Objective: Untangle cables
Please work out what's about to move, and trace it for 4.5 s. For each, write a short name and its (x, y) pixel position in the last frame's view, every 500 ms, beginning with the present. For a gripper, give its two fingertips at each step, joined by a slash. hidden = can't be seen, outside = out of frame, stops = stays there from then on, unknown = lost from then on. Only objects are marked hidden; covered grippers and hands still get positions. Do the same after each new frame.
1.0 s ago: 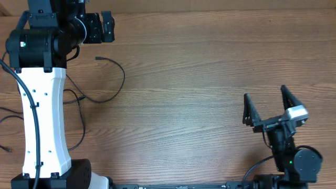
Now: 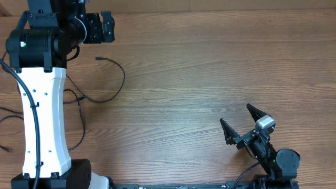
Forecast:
robot's left gripper: (81, 25)/(113, 23) (81, 25)/(113, 23) (81, 35)/(113, 33) (83, 53)/(115, 52) (91, 87)/(121, 90) (90, 105)/(120, 107) (92, 110)/(121, 112) stops

